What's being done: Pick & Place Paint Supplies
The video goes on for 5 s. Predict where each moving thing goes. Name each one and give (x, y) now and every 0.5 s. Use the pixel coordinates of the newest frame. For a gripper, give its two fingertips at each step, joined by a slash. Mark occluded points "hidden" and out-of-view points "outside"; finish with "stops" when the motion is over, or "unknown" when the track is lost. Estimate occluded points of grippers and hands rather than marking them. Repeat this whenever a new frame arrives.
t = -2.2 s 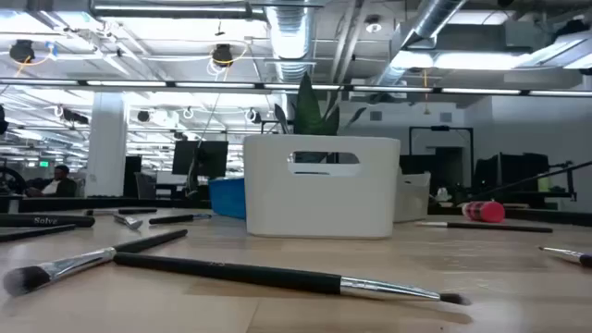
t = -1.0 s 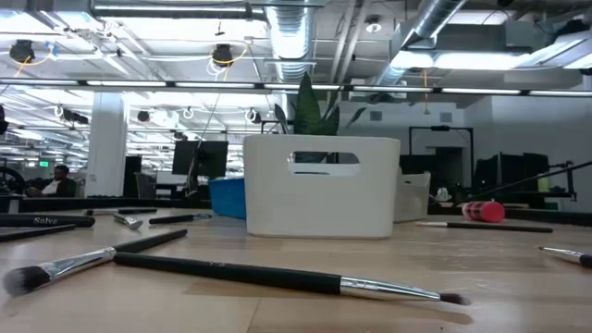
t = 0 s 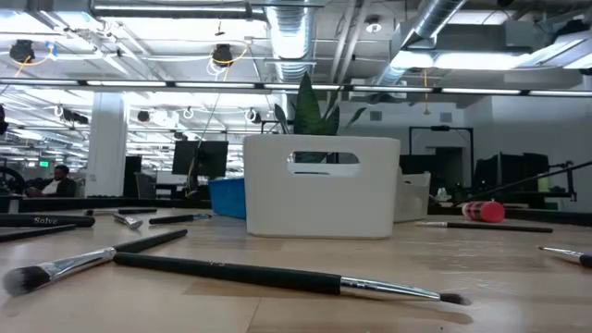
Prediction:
red paint bottle: (483, 211) (483, 211) (483, 211) (483, 211) (483, 211) (483, 211) (483, 211) (483, 211) (483, 211) (489, 195) (471, 108)
robot's right gripper: outside outside outside outside (456, 50)/(477, 62) (463, 141)/(490, 142) (481, 185)/(508, 186) (479, 199)/(505, 201) (480, 219)/(506, 220) (497, 215)/(512, 215) (489, 73)/(496, 91)

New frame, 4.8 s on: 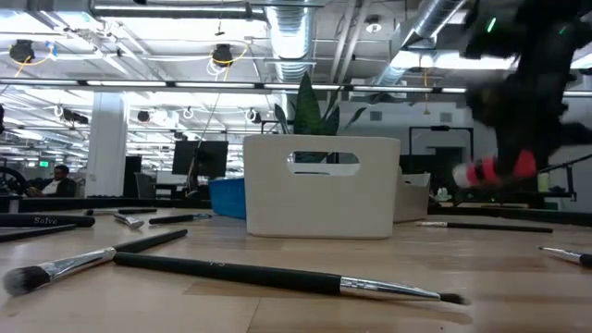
red paint bottle: (496, 170) (435, 15) hidden hidden hidden hidden hidden (416, 1) (398, 81) (376, 141) hidden
robot's left gripper: outside outside outside outside outside outside outside outside (376, 68)/(383, 61) (359, 127)/(369, 124) (352, 132)/(362, 130)
robot's right gripper: (505, 163)/(519, 171) (448, 2)/(452, 27) outside outside outside outside (454, 18)/(462, 54) (515, 30)/(526, 61) (562, 0)/(568, 39) outside/(556, 31) outside/(551, 30)

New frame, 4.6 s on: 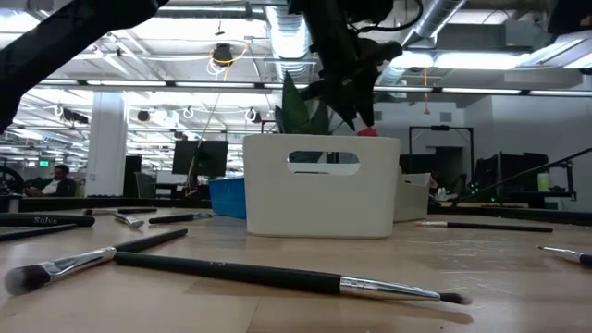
white plastic bin: (321, 187) (321, 187) (321, 187) (321, 187) (321, 186) (321, 184) (321, 183) (180, 157) stops
white plastic bin: (384, 195) (384, 195) (384, 195) (384, 195) (411, 195) (439, 194) (466, 193) (482, 193) stops
potted green plant: (308, 150) (308, 150) (308, 150) (308, 150) (330, 138) (352, 127) (375, 116) (356, 185) stops
thin black brush with pale tip: (484, 227) (484, 227) (484, 227) (484, 227) (513, 228) (542, 229) (572, 230) stops
robot's left gripper: (357, 128)/(367, 125) (352, 133)/(362, 130) (356, 145)/(365, 143) (355, 152)/(365, 150) (355, 156)/(370, 153) (372, 122)/(387, 115) outside outside (353, 19)/(360, 10) (334, 117)/(339, 110) (346, 151)/(355, 140)
robot's right gripper: outside/(555, 30) outside/(551, 30) outside/(547, 27) outside/(547, 28) outside/(547, 28) outside/(548, 28) outside/(538, 26) outside/(528, 30) stops

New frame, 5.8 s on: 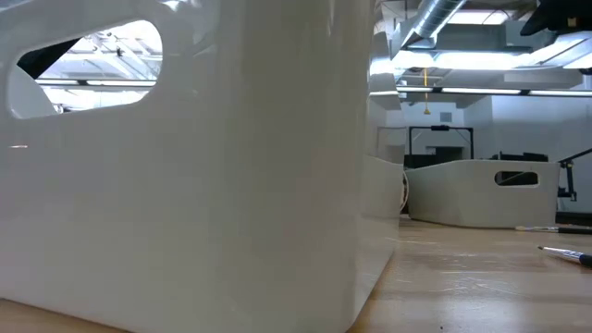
white plastic bin: (180, 157) (180, 157) (180, 157) (180, 157) (180, 157) (180, 157) (180, 157) (238, 170) (317, 187) (331, 189) (334, 190)
potted green plant: (356, 185) hidden hidden hidden hidden hidden hidden hidden (353, 154) stops
robot's left gripper: (355, 150)/(356, 150) (351, 92)/(351, 92) (360, 110)/(360, 110) (341, 130)/(341, 130) (321, 106)/(323, 106) (279, 47)/(278, 37) (286, 98)/(286, 98) (330, 161)/(330, 161) (335, 167)/(335, 167) (327, 167)/(327, 167) (323, 126)/(323, 126)
robot's right gripper: outside/(526, 34) outside/(525, 35) outside/(524, 35) outside/(523, 33) outside/(521, 29) outside/(522, 30) outside/(522, 30) outside/(525, 34) outside/(525, 35) (513, 8)/(523, 41) (500, 14)/(513, 45)

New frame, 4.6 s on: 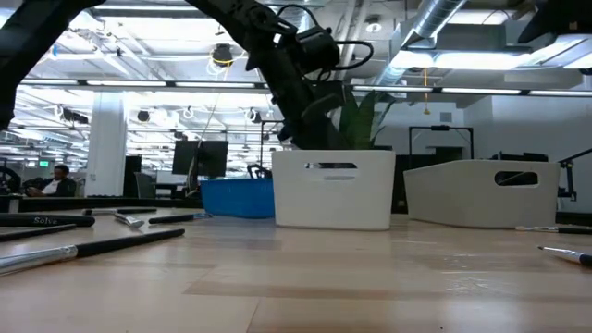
potted green plant: (353, 154) (353, 154) (353, 154) (353, 154) (353, 154) (353, 154) (353, 154) (353, 154) (353, 154) (350, 154) (330, 154)
robot's left gripper: (327, 163)/(327, 163) (322, 112)/(322, 112) (311, 103)/(319, 97) (309, 105)/(313, 102) (308, 104)/(308, 104) (302, 102)/(302, 102) (299, 103)/(303, 101) (289, 98)/(301, 89) (304, 110)/(314, 103) (306, 107)/(307, 107) (300, 101)/(300, 101)

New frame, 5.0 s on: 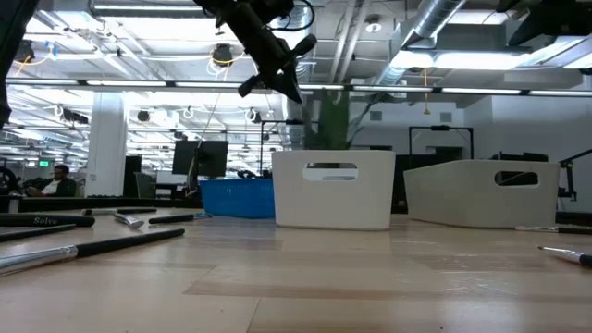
white plastic bin: (334, 190) (334, 190) (334, 190) (334, 190) (334, 190) (331, 190) (323, 190) stops
blue plastic basket: (244, 198) (244, 198) (244, 198) (244, 198) (244, 198) (242, 198) (235, 198) stops
robot's left gripper: (300, 101)/(300, 101) (300, 102)/(301, 101) (272, 95)/(280, 91) (318, 120)/(318, 120) (321, 170)/(321, 170) (306, 172)/(306, 172) (294, 175)/(294, 175) (303, 154)/(303, 154) (390, 42)/(390, 42) (466, 102)/(466, 102) (470, 144)/(470, 144)
robot's right gripper: (501, 15)/(512, 45) (501, 15)/(512, 45) (500, 13)/(511, 43) (501, 13)/(512, 44) (505, 13)/(515, 44) (506, 13)/(515, 44) (505, 13)/(515, 44) (505, 15)/(516, 45) (514, 39)/(530, 62) (526, 12)/(540, 42) (532, 7)/(544, 39)

